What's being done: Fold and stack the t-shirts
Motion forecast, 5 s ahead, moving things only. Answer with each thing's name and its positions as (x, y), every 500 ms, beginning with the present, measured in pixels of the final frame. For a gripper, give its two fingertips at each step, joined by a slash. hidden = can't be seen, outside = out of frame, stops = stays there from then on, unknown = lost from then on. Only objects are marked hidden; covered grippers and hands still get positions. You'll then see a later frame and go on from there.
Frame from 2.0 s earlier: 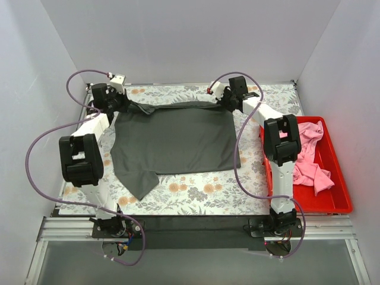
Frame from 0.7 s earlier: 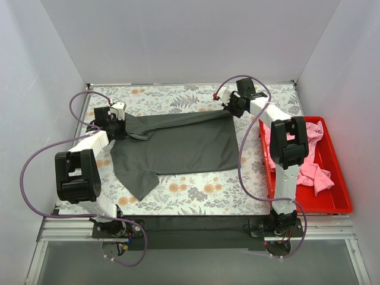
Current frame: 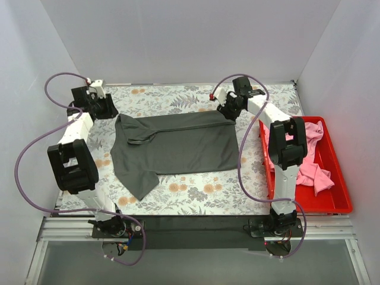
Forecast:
dark gray t-shirt: (171, 148) (171, 148) (171, 148) (171, 148) (171, 148) (171, 148) (171, 147) (170, 138) stops
robot's left gripper: (112, 113)/(119, 113) (119, 120)/(124, 117) (122, 116)/(125, 114) (117, 126)/(117, 125) (113, 129)/(116, 127) (119, 112)/(122, 111) (117, 121)/(119, 120) (117, 109)/(123, 106) (112, 103)/(122, 106) (125, 143)/(132, 148) (128, 154)/(134, 160)
robot's right gripper: (226, 118)/(229, 113) (224, 114)/(226, 111) (224, 115)/(226, 112) (225, 114)/(227, 112) (225, 114)/(226, 112) (222, 108)/(223, 106) (223, 114)/(224, 113) (221, 109)/(226, 103) (224, 118)/(231, 102) (232, 161)/(234, 152) (233, 163)/(234, 156)

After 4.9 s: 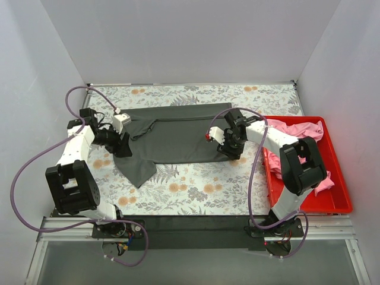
dark gray t-shirt: (170, 138) (170, 138) (170, 138) (171, 139) (172, 138) (174, 134) (175, 130) stops
robot's left gripper: (126, 148)/(133, 154) (127, 158)/(132, 166) (122, 162)/(125, 169) (124, 169)/(125, 171) (121, 164)/(121, 165) (121, 143)/(122, 144) (124, 137)/(125, 138) (124, 133)/(125, 134) (127, 133)/(127, 134) (128, 131)/(128, 131) (115, 126)/(121, 130)
robot's right gripper: (231, 159)/(233, 152) (234, 160)/(234, 158) (234, 158)/(234, 158) (234, 158)/(234, 158) (239, 156)/(239, 156) (238, 138)/(238, 138) (236, 132)/(236, 132) (237, 132)/(237, 132) (237, 131)/(237, 131) (237, 131)/(237, 131) (237, 134)/(241, 126)

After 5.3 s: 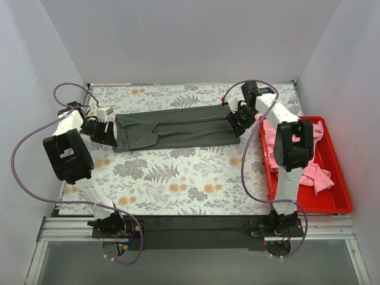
robot's left gripper: (111, 144)/(118, 145) (115, 146)/(122, 147) (114, 148)/(120, 149) (114, 146)/(115, 146) (113, 146)/(114, 146) (115, 143)/(120, 143) (131, 152)/(138, 150) (134, 155)/(141, 151) (138, 153)/(140, 151) (138, 132)/(139, 132) (140, 120)/(142, 118)
robot's right gripper: (236, 136)/(242, 130) (235, 141)/(242, 137) (235, 142)/(238, 140) (238, 143)/(238, 143) (239, 143)/(239, 143) (236, 138)/(242, 134) (197, 130)/(202, 126) (169, 142)/(175, 139) (175, 148)/(180, 145) stops

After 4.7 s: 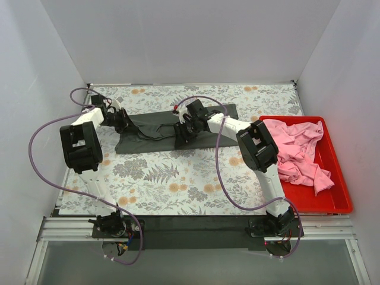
dark gray t-shirt: (179, 130) (179, 130) (179, 130) (179, 130) (179, 130) (179, 130) (178, 136) (177, 141) (176, 143) (175, 145) (180, 145)
robot's left gripper: (139, 131)/(140, 130) (140, 119)/(142, 117) (142, 124)/(143, 124) (156, 127)/(157, 127) (155, 125)/(157, 124) (143, 139)/(146, 139) (139, 132)/(142, 132) (145, 104)/(150, 104) (151, 112)/(156, 111) (172, 113)/(176, 113) (172, 109)/(179, 108)
robot's right gripper: (175, 148)/(180, 145) (176, 148)/(181, 145) (190, 135)/(193, 133) (207, 131)/(210, 129) (209, 123)/(212, 121) (216, 118)/(218, 115) (222, 134)/(223, 132) (210, 162)/(211, 159) (208, 163)/(209, 162) (193, 182)/(194, 180) (202, 124)/(204, 122)

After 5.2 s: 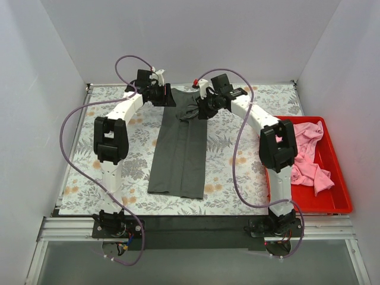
dark gray t-shirt: (180, 145) (181, 144) (185, 137) (187, 131) (186, 131) (186, 131) (186, 131) (186, 131) (186, 133) (186, 136) (186, 127)
robot's left gripper: (170, 105)/(177, 105) (167, 129)/(173, 129) (167, 125)/(173, 124) (168, 119)/(174, 118) (157, 86)/(171, 92) (159, 149)/(165, 166) (165, 171)/(166, 183) (166, 172)/(166, 183) (168, 176)/(168, 177) (168, 173)/(168, 174) (171, 136)/(171, 138)
robot's right gripper: (199, 118)/(200, 117) (201, 125)/(201, 125) (205, 116)/(205, 116) (202, 113)/(208, 110) (204, 85)/(218, 71) (199, 169)/(199, 150) (203, 183)/(202, 175) (201, 181)/(201, 176) (199, 178)/(199, 178) (204, 176)/(204, 176) (201, 139)/(201, 139)

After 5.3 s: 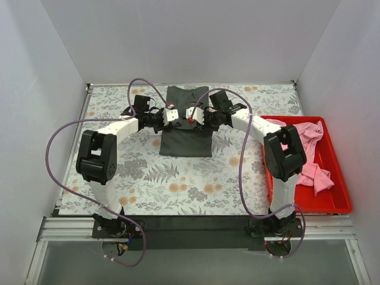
dark gray t-shirt: (186, 122) (186, 120) (186, 119) (186, 119) (186, 119) (186, 119) (186, 118) (185, 117) (186, 115) (185, 151) (185, 159)
robot's left gripper: (173, 125)/(173, 127) (172, 120)/(172, 121) (171, 117)/(171, 119) (165, 104)/(168, 111) (163, 131)/(166, 138) (165, 142)/(166, 149) (165, 147)/(165, 151) (165, 143)/(165, 144) (165, 131)/(165, 132) (160, 165)/(160, 166) (163, 138)/(163, 139)
robot's right gripper: (203, 128)/(203, 128) (201, 122)/(201, 122) (201, 119)/(201, 119) (200, 114)/(202, 106) (202, 134)/(203, 129) (204, 150)/(204, 146) (205, 154)/(205, 149) (207, 147)/(207, 147) (210, 132)/(210, 132) (214, 166)/(214, 166) (209, 142)/(209, 142)

